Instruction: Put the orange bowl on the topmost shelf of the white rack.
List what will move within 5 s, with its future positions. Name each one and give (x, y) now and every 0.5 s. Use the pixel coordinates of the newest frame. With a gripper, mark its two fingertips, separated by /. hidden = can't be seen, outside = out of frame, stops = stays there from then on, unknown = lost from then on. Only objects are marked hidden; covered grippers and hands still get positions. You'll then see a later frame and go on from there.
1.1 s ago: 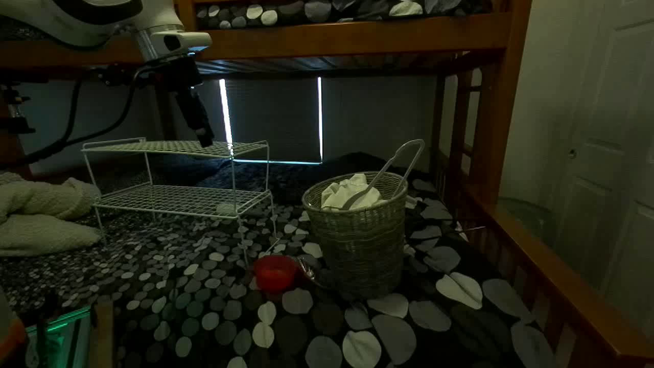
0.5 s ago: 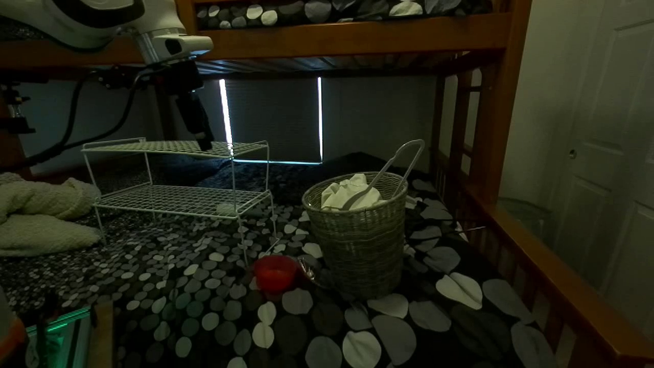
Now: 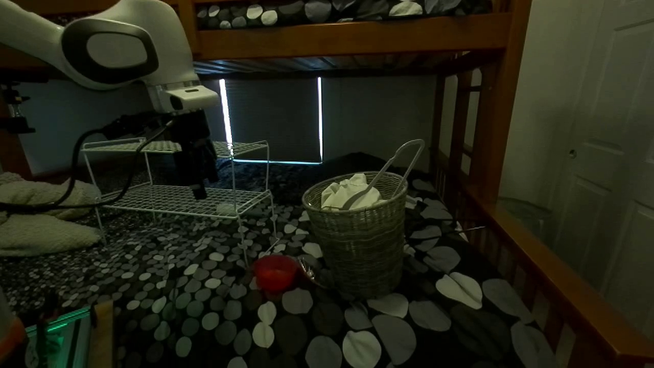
orange bowl: (275, 273) (275, 273) (275, 273) (275, 273) (275, 273) (274, 274) (273, 276) (275, 277) (278, 275) (281, 273) (284, 240)
gripper: (204, 198)/(215, 183) (221, 248)/(233, 229) (216, 285)/(228, 264) (235, 278)/(247, 256) (258, 275)/(267, 252) (255, 286)/(262, 269) (263, 289)/(264, 287) (269, 285)/(270, 282) (268, 291)/(274, 279) (273, 283)/(274, 282) (283, 246)/(284, 245)

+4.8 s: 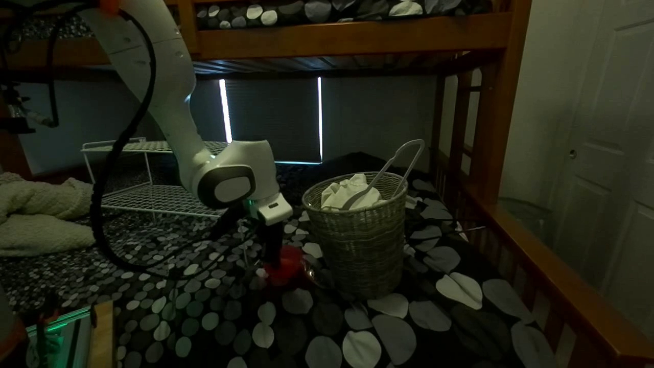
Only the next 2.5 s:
orange bowl: (282, 266) (287, 202) (264, 127) (252, 112) (215, 124) (214, 127)
gripper: (276, 269)/(276, 268) (287, 208)/(287, 208) (273, 123)/(273, 122) (262, 115)/(262, 115) (226, 126)/(225, 125) (228, 126)/(228, 126)

